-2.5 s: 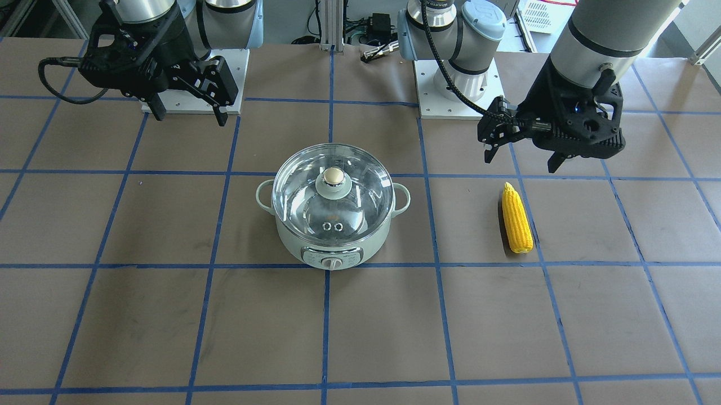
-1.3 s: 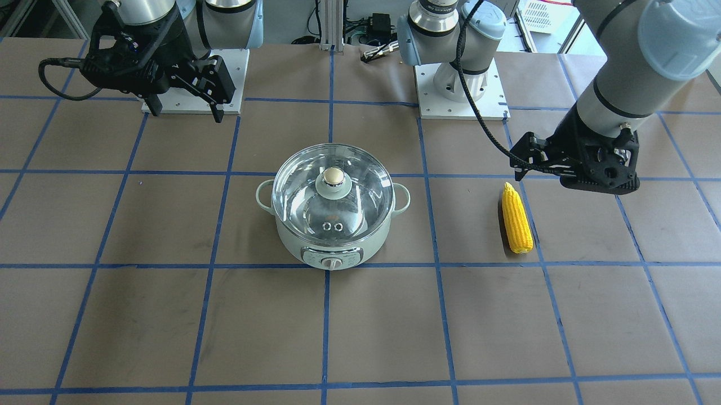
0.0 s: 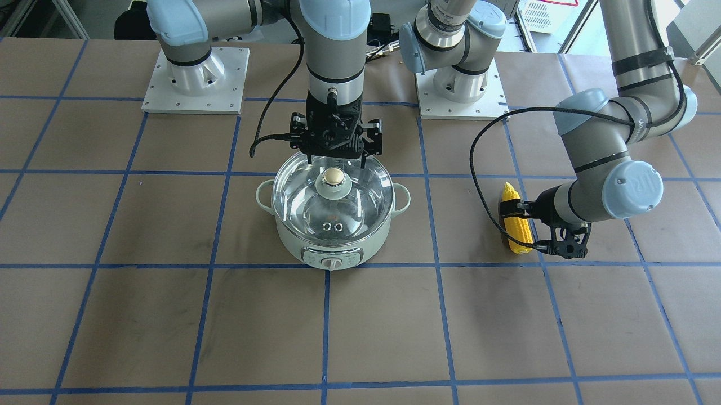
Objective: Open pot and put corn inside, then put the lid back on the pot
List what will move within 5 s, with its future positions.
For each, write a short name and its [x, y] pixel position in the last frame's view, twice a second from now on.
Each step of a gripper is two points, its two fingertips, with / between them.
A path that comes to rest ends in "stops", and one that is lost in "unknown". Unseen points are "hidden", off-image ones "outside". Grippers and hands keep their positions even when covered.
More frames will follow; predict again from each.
glass pot lid: [333, 191] [333, 191] [333, 191] [333, 191] [333, 191] [333, 191] [333, 191] [333, 190] [315, 185] [277, 174] [232, 162]
yellow corn cob: [516, 218] [516, 218] [516, 218] [518, 214] [525, 202] [531, 190] [530, 183] [516, 183] [504, 183] [493, 183] [442, 177]
robot's left gripper: [541, 217]/[504, 213] [535, 232]/[499, 228] [533, 235]/[498, 231] [533, 233]/[503, 231] [532, 212]/[514, 212] [547, 195]/[533, 196] [532, 195]/[517, 197] [521, 195]/[505, 197] [519, 195]/[504, 197] [507, 194]/[491, 196] [457, 190]/[441, 191]
robot's right gripper: [357, 171]/[308, 165] [358, 178]/[312, 174] [353, 184]/[311, 181] [344, 188]/[315, 185] [343, 190]/[314, 187] [342, 193]/[314, 190] [340, 193]/[314, 190] [340, 192]/[316, 190] [341, 191]/[316, 188] [298, 166]/[270, 163] [213, 146]/[182, 144]

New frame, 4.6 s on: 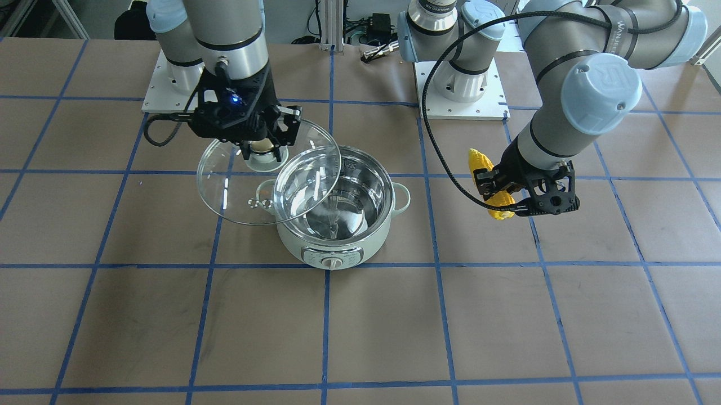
glass pot lid: [268, 171] [221, 159] [187, 151] [182, 151] [182, 147] [183, 144] [184, 140] [222, 148] [265, 164] [310, 182] [332, 190]
yellow corn cob: [490, 183] [428, 175] [377, 172] [351, 179] [344, 189] [341, 199] [337, 210] stops
robot's left gripper: [502, 194]/[486, 196] [440, 188]/[424, 189] [381, 174]/[365, 173] [359, 181]/[343, 178] [347, 190]/[332, 187] [353, 197]/[324, 191] [386, 200]/[338, 191] [477, 212]/[421, 206] [531, 202]/[472, 200] [522, 187]/[466, 184] [517, 187]/[464, 185]
robot's right gripper: [279, 162]/[251, 160] [203, 142]/[171, 141] [192, 137]/[160, 135] [187, 136]/[155, 134] [186, 129]/[154, 127] [188, 125]/[155, 122] [189, 126]/[157, 123] [214, 136]/[183, 134] [302, 162]/[274, 161] [334, 182]/[308, 180] [344, 191]/[319, 189]

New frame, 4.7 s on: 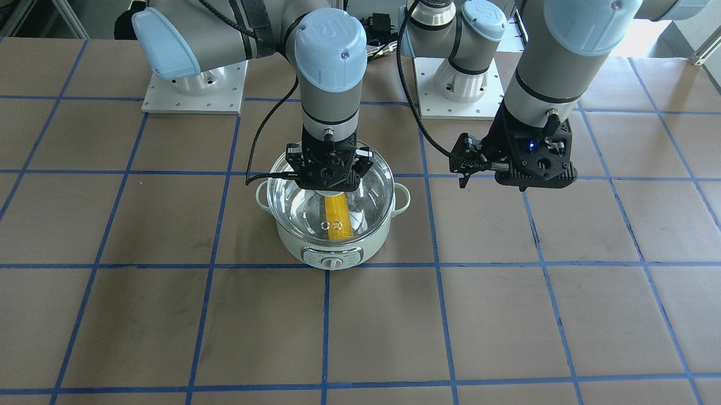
robot's left gripper: [518, 187]/[464, 185] [517, 186]/[463, 184] [515, 186]/[462, 184] [514, 187]/[462, 185] [514, 188]/[461, 185] [514, 188]/[461, 186] [514, 189]/[462, 187] [514, 190]/[462, 188] [514, 185]/[461, 182] [518, 173]/[463, 170] [519, 170]/[464, 167]
robot's right gripper: [340, 188]/[315, 186] [343, 191]/[318, 188] [342, 191]/[317, 188] [342, 193]/[318, 190] [343, 194]/[318, 191] [342, 194]/[318, 191] [346, 195]/[314, 191] [349, 188]/[310, 184] [347, 178]/[301, 174] [304, 159]/[250, 152] [220, 142]/[160, 134]

